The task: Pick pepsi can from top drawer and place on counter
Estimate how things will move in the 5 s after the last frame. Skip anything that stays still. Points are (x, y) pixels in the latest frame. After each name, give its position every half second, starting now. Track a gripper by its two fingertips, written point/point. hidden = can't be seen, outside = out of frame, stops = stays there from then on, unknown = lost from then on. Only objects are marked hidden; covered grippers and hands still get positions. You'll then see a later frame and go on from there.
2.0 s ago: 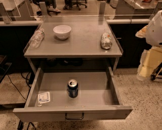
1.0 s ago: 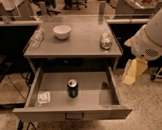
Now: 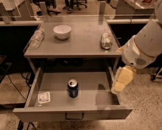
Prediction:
robot gripper with yellow fingers: (114, 92)/(117, 52) (103, 95)/(107, 58) (97, 96)/(103, 63) (94, 97)/(102, 67) (91, 99)/(100, 70) (89, 99)/(99, 71) (85, 100)/(96, 73) (81, 99)/(92, 73) (79, 99)/(91, 74) (77, 99)/(88, 74) (72, 99)/(83, 75)

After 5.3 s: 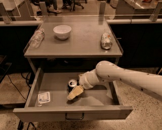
blue pepsi can: (73, 89) (73, 88) (73, 87) (73, 86) (73, 84) (72, 77) (72, 74) (66, 64) (68, 54) (73, 44) (77, 39)
robot gripper with yellow fingers: (69, 99)/(79, 75) (69, 96)/(77, 78) (69, 93)/(75, 80) (69, 91)/(74, 81) (69, 89)/(74, 79) (68, 81)/(72, 72) (67, 78)/(72, 69) (63, 69)/(67, 60) (64, 59)/(68, 50) (69, 48)/(73, 39) (72, 43)/(77, 34)

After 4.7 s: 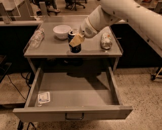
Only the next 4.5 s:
blue pepsi can: (74, 41) (78, 38) (81, 36) (83, 34) (85, 35) (84, 37) stops
robot gripper with yellow fingers: (70, 45)/(75, 36) (74, 42)/(78, 33) (77, 39)/(81, 31) (79, 37)/(83, 29) (81, 37)/(85, 30) (80, 39)/(84, 32) (80, 39)/(83, 32) (80, 39)/(83, 32) (79, 40)/(83, 31) (79, 41)/(83, 30)

